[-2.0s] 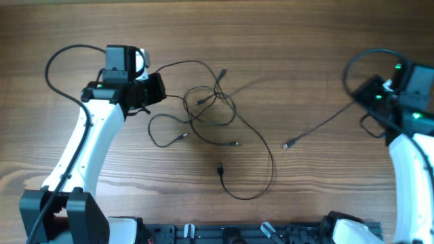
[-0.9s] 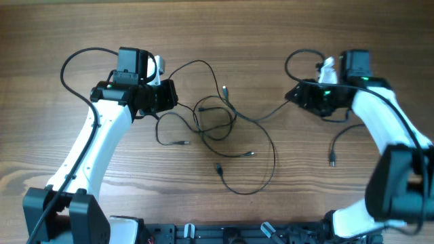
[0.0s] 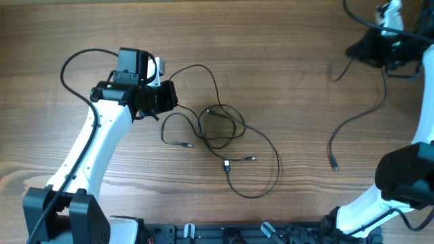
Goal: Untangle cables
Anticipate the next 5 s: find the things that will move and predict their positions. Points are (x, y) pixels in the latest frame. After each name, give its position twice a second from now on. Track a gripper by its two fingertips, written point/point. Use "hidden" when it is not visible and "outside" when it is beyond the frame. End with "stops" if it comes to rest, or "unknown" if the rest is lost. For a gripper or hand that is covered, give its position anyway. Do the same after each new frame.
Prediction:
thick dark cable: (360, 108) (376, 115) (368, 113) (361, 117) (361, 117) (361, 117) (362, 116) (366, 113) (369, 109) (368, 108) (373, 108)
robot's right gripper: (345, 53)/(345, 54) outside (383, 70)/(412, 92) (330, 124)/(354, 137) (328, 138)/(342, 147) (335, 139)/(344, 145) (327, 134)/(336, 139) (313, 127)/(324, 135) (319, 146)/(324, 149) (327, 139)/(327, 139) (377, 89)/(387, 96)

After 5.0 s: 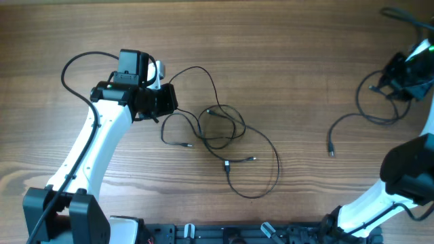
thick dark cable: (373, 108) (374, 108) (375, 107) (376, 106) (388, 96) (397, 87) (384, 97) stops
long thin black USB cable: (227, 134) (227, 134) (227, 134) (227, 134) (227, 134) (227, 134) (231, 129) (242, 122) (252, 123) (253, 120) (266, 100)
robot's left gripper: (177, 104)/(177, 104) (177, 105)/(177, 105) (177, 106)/(177, 106) (177, 106)/(177, 106) (177, 106)/(177, 105) (178, 108)/(178, 108) (179, 108)/(179, 108) (224, 90)/(248, 95) (169, 111)/(200, 109) stops
robot's right gripper: (377, 89)/(387, 96) (347, 118)/(370, 132) (321, 138)/(341, 146) (325, 145)/(337, 151) (341, 112)/(342, 112) (424, 71)/(427, 73) (362, 83)/(384, 100) (296, 88)/(322, 97) (268, 130)/(292, 135) (263, 169)/(272, 170) (299, 106)/(299, 106)

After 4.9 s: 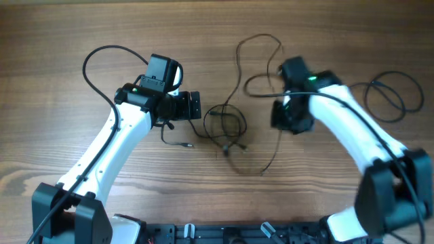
long thin black USB cable: (252, 104) (320, 80) (333, 97) (345, 105) (351, 103) (348, 92) (373, 106) (390, 117) (388, 111) (387, 104) (387, 102)
robot's right gripper: (280, 129)/(280, 129) (406, 58)/(406, 58) outside (301, 77)/(319, 87) (248, 102)/(261, 111) (250, 92)/(251, 92) (343, 47)/(344, 47) (412, 83)/(427, 96) (393, 110)/(416, 130) (358, 126)/(372, 141) (357, 137)/(364, 144)

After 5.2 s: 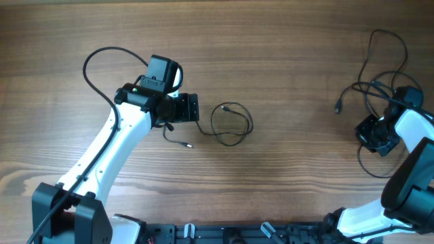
long thin black USB cable: (387, 102) (388, 93) (383, 90) (378, 96) stops
short thin black cable: (213, 125) (213, 125) (213, 125) (213, 126) (213, 126) (245, 103) (343, 33) (318, 27) (407, 36) (384, 49) (389, 89)
robot's left gripper: (171, 113)/(198, 111) (171, 113)/(198, 111) (170, 114)/(198, 112) (158, 114)/(191, 109) (129, 119)/(159, 104) (130, 119)/(159, 104) (131, 119)/(160, 104) (131, 120)/(160, 105) (133, 120)/(162, 105) stops
robot's right gripper: (360, 140)/(364, 144) (376, 107)/(376, 107) (393, 60)/(406, 82) (262, 107)/(283, 109) (219, 136)/(234, 146) (223, 128)/(224, 130) outside outside (420, 14)/(420, 14) (400, 4)/(400, 4) (414, 50)/outside

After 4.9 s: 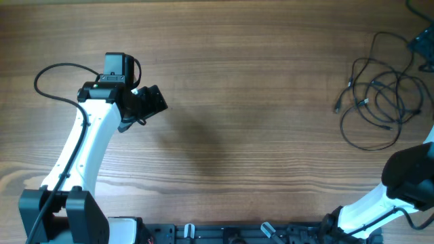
robot's left gripper: (135, 119)/(163, 105) (154, 87)/(182, 77) (133, 136)/(165, 124) (121, 134)/(158, 130) (120, 149)/(156, 145) (120, 153)/(156, 149) (120, 153)/(156, 149) (120, 153)/(156, 149) (120, 153)/(157, 149) (120, 153)/(157, 149) (125, 144)/(159, 142)
robot's right gripper: (420, 48)/outside (331, 46)/(361, 57) (277, 80)/(311, 79) (304, 112)/(343, 111) (297, 113)/(333, 113) (308, 101)/(347, 96) (323, 119)/(364, 114) (307, 126)/(344, 122) stops

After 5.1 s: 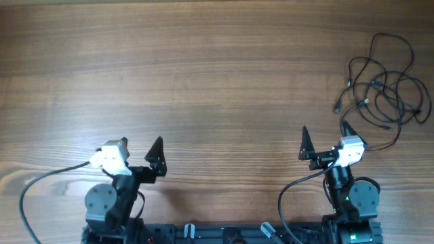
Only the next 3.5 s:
robot's left gripper: (127, 138)/(160, 138) (127, 127)/(161, 130) (128, 129)/(162, 132) (128, 129)/(162, 132) (133, 128)/(168, 135) (140, 127)/(174, 138) stops

